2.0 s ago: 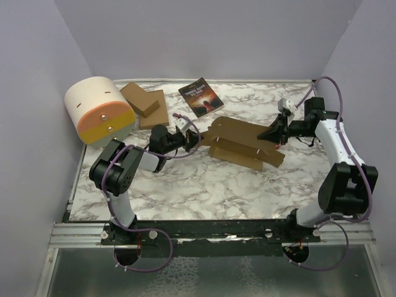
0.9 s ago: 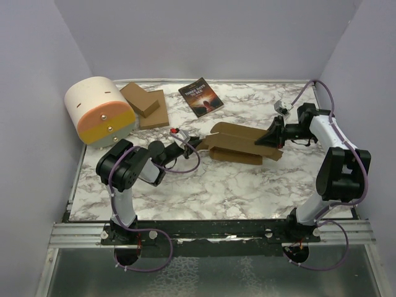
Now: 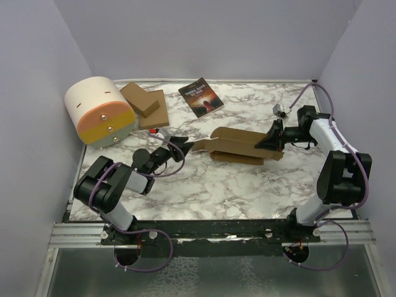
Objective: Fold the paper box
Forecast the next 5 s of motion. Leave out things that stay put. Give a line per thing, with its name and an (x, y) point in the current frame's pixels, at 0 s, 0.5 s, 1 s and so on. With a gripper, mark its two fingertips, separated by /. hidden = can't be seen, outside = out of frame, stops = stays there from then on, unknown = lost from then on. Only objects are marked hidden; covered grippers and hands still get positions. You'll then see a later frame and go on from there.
robot's left gripper: (189, 137)/(193, 141) (184, 133)/(186, 134) (197, 143)/(199, 145) (203, 145)/(205, 148) (200, 145)/(203, 148) (190, 142)/(191, 143) (202, 133)/(203, 134) (207, 147)/(207, 148) (211, 150)/(212, 151) (211, 151)/(214, 155) (213, 151)/(216, 156)

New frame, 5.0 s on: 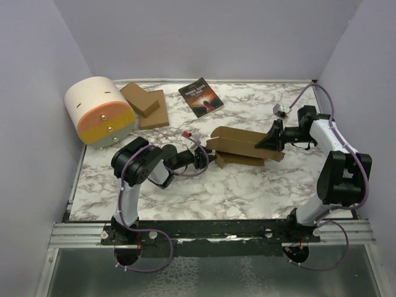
brown cardboard box: (242, 146) (242, 146) (243, 146) (243, 147) (244, 147) (243, 146) (243, 145) (240, 142) (239, 139) stops
robot's left gripper: (213, 151)/(216, 156) (214, 149)/(219, 155) (214, 147)/(220, 152) (216, 145)/(223, 150) (219, 146)/(219, 146) (216, 143)/(219, 145) (216, 143)/(217, 143) (214, 141)/(214, 141) (211, 139)/(213, 139) (209, 142)/(213, 143) (206, 142)/(215, 146)
robot's right gripper: (255, 146)/(255, 145) (255, 146)/(255, 145) (255, 146)/(255, 145) (255, 146)/(255, 146) (254, 146)/(254, 145) (253, 145)/(253, 144) (252, 143)/(252, 142) (248, 137)/(249, 136) (248, 134)/(248, 133) stops

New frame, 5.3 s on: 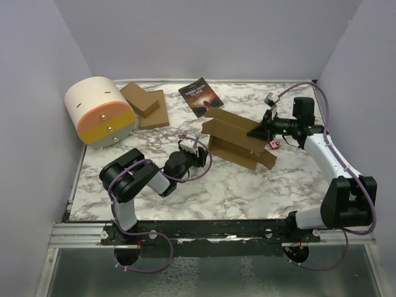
brown cardboard box: (238, 138) (237, 138) (237, 138) (237, 138) (237, 136) (237, 136) (236, 136) (236, 136) (234, 139) (232, 143) (230, 143)
robot's left gripper: (197, 146)/(208, 150) (196, 147)/(207, 152) (204, 134)/(213, 137) (206, 135)/(212, 137) (211, 136)/(211, 136) (207, 136)/(211, 136) (209, 135)/(209, 135) (205, 135)/(210, 136) (201, 139)/(208, 142) stops
robot's right gripper: (247, 134)/(248, 133) (247, 134)/(247, 133) (247, 134)/(247, 133) (247, 134)/(247, 133) (246, 134)/(247, 133) (246, 134)/(247, 133) (246, 134)/(247, 133) (246, 134)/(246, 134) (246, 136)/(246, 135) (240, 145)/(241, 144) (239, 148)/(239, 148)

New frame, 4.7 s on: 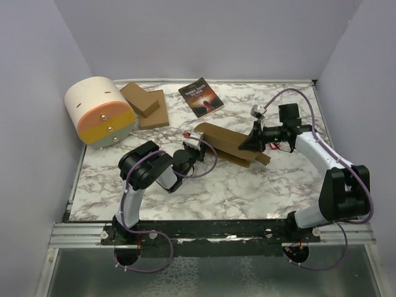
brown cardboard box: (230, 144) (230, 143) (228, 136) (226, 139) (225, 150) (224, 153) (226, 148) (229, 151) stops
robot's left gripper: (203, 140)/(206, 141) (198, 142)/(206, 146) (185, 150)/(200, 157) (172, 144)/(185, 148) (174, 137)/(186, 142) (169, 138)/(178, 140) (168, 136)/(178, 139) (171, 141)/(180, 144) (173, 143)/(187, 148) (160, 145)/(176, 144) (173, 155)/(189, 153)
robot's right gripper: (239, 148)/(239, 147) (239, 147)/(239, 146) (241, 134)/(241, 133) (242, 130)/(242, 129) (241, 137)/(241, 136) (242, 139)/(242, 138) (244, 131)/(244, 130) (246, 140)/(246, 139) stops

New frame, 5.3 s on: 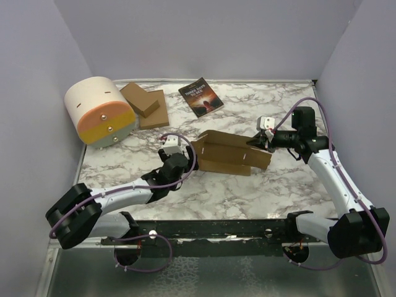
brown cardboard box: (229, 153) (227, 148) (224, 138) (224, 141) (225, 144) (226, 146) stops
robot's left gripper: (178, 157)/(195, 155) (188, 153)/(188, 153) (190, 149)/(191, 149) (191, 150)/(191, 151) (191, 156)/(191, 156) (193, 158)/(194, 159) (189, 153)/(201, 160) (168, 143)/(178, 146) (176, 135)/(179, 136) (189, 147)/(191, 149) (192, 151)/(195, 155)
robot's right gripper: (247, 143)/(247, 141) (246, 144)/(246, 142) (242, 138)/(242, 136) (239, 143)/(238, 142) (239, 144)/(239, 143) (239, 147)/(239, 146) stops

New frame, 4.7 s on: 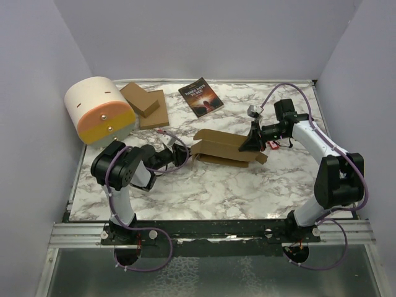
robot's left gripper: (191, 149)/(194, 151) (193, 156)/(196, 160) (196, 156)/(200, 160) (198, 152)/(202, 157) (198, 150)/(202, 155) (198, 150)/(203, 155) (199, 147)/(204, 151) (202, 147)/(204, 148) (201, 146)/(202, 147) (199, 143)/(201, 144) (200, 143)/(200, 143)

